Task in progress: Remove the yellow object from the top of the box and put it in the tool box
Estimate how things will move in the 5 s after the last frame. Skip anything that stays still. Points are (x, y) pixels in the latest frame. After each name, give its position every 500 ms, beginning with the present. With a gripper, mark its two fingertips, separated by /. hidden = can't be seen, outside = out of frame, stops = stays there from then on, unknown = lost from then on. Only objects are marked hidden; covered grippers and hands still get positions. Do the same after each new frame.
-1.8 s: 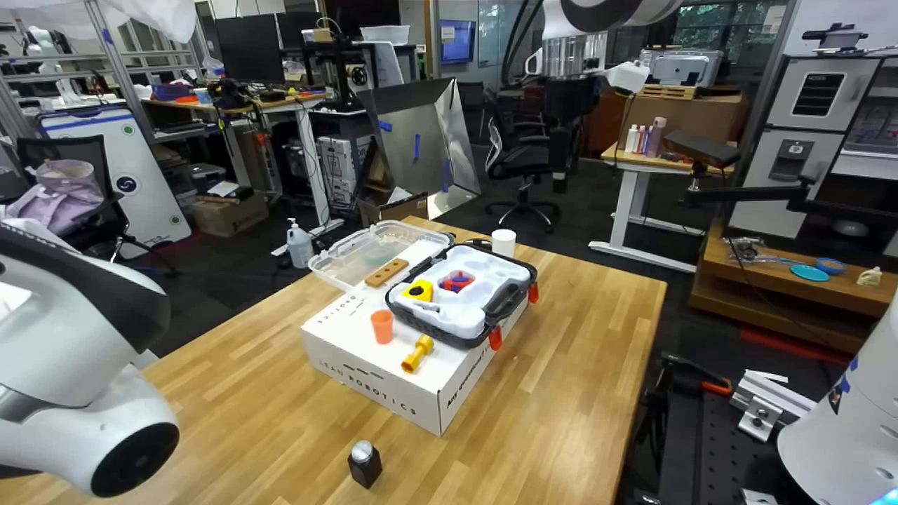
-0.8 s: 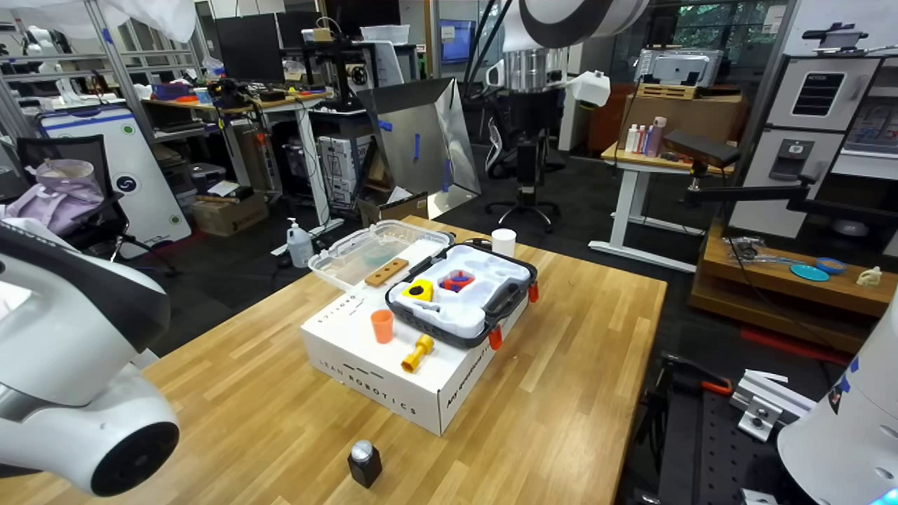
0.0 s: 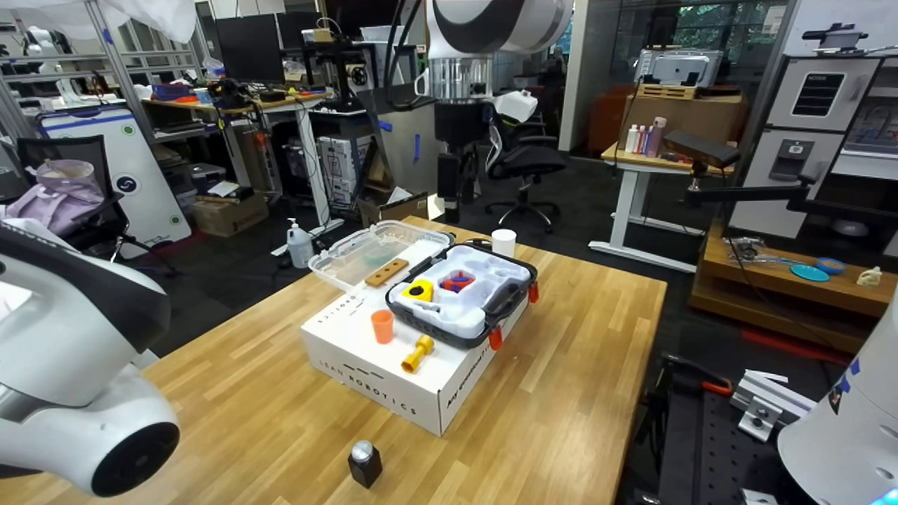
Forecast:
gripper: (466, 202)/(454, 220) (467, 202)/(455, 220) (439, 219)/(429, 242) (423, 245)/(414, 272) (423, 244)/(415, 271) (420, 262)/(427, 287) (418, 267)/(430, 290) (409, 274)/(425, 296) (394, 286)/(419, 301) (394, 286)/(419, 301) (375, 296)/(398, 311)

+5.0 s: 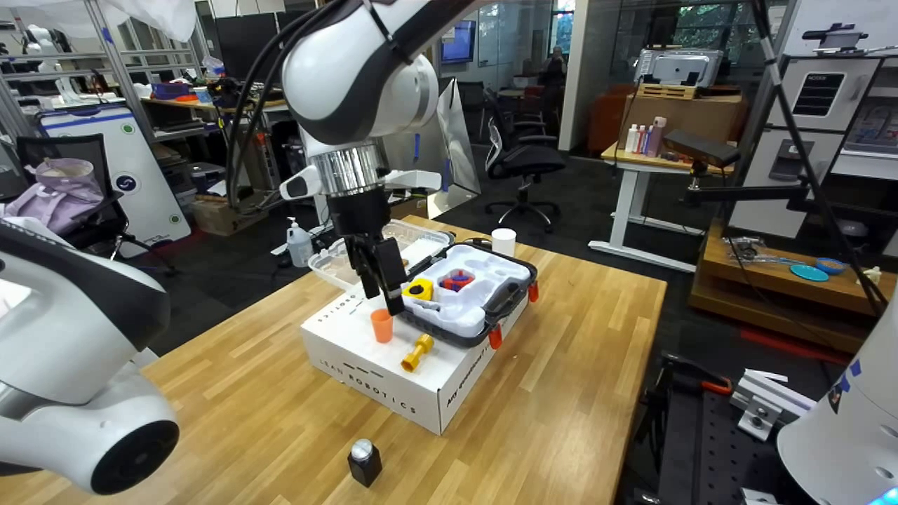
gripper: (375, 296)/(398, 311) (363, 297)/(385, 311) (363, 297)/(385, 311) (353, 293)/(375, 310) (361, 286)/(390, 304) (366, 292)/(399, 313) (387, 307)/(419, 327) (393, 312)/(425, 332) (396, 325)/(429, 346) (402, 329)/(435, 350) (405, 338)/(439, 359)

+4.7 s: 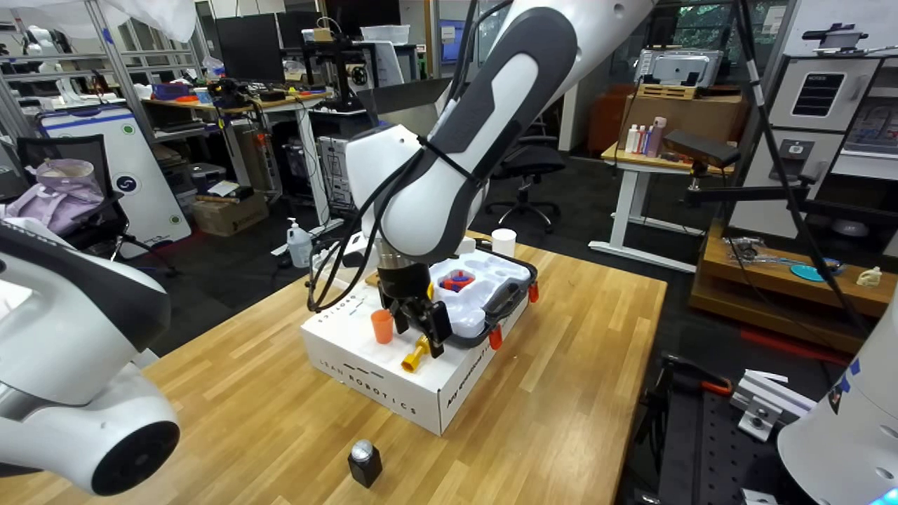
yellow toy bolt: (417, 353) (417, 353) (417, 353) (417, 353) (417, 354) (422, 357) (424, 357) (422, 355) (409, 330) (404, 296) (415, 263)
gripper: (403, 330)/(436, 351) (406, 342)/(440, 363) (409, 338)/(441, 358) (413, 342)/(444, 362) (415, 344)/(444, 363) (420, 351)/(436, 362) (422, 353)/(432, 361) (421, 352)/(431, 360) (408, 332)/(417, 340) (400, 299)/(409, 307) (413, 255)/(422, 262)

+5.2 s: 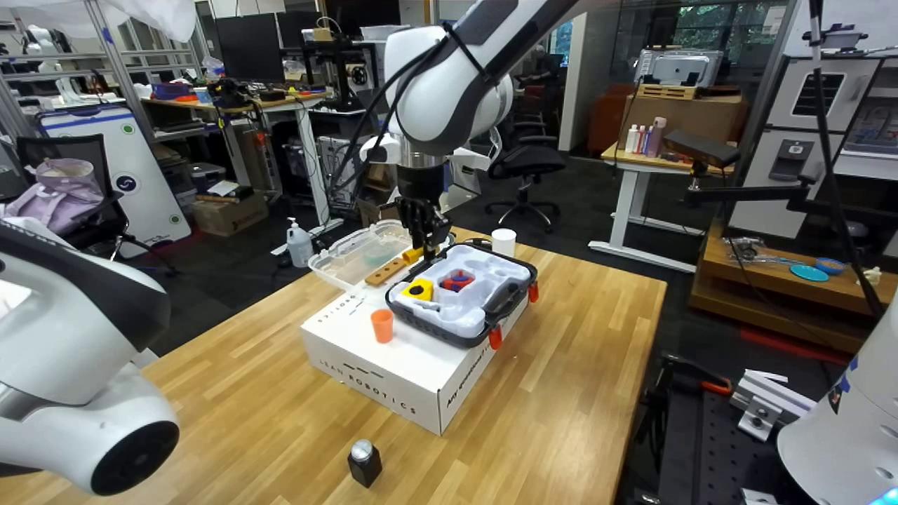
yellow toy bolt: (421, 251) (422, 253) (425, 252) (442, 236) (446, 228) (445, 231) (441, 241) (440, 249) (443, 254) stops
gripper: (419, 251)/(428, 258) (420, 253)/(430, 259) (421, 254)/(431, 260) (442, 233)/(452, 238) (443, 227)/(454, 231) (443, 229)/(453, 233) (438, 241)/(448, 245) (435, 250)/(445, 254) (440, 254)/(450, 259) stops

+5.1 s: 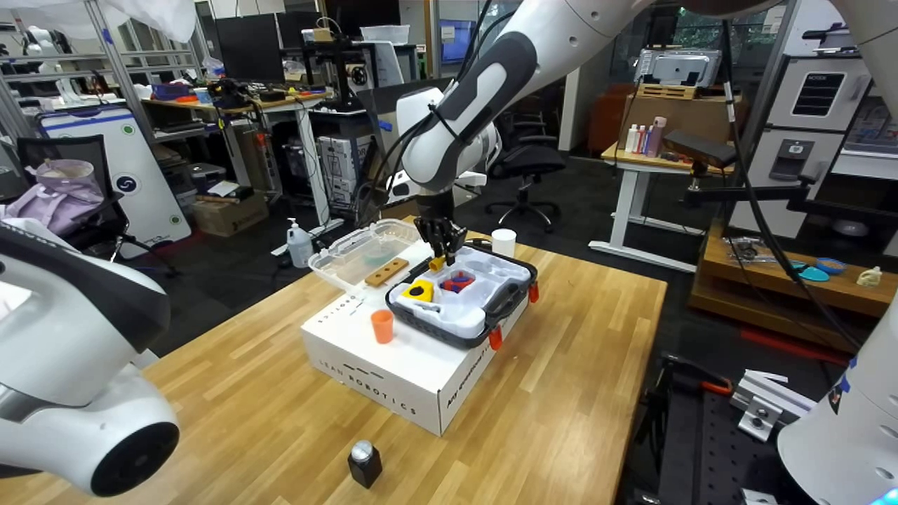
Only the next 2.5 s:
gripper: (440, 258)/(450, 262) (439, 259)/(450, 263) (431, 255)/(456, 264) (428, 246)/(457, 257) (441, 232)/(472, 244) (477, 232)/(509, 246)

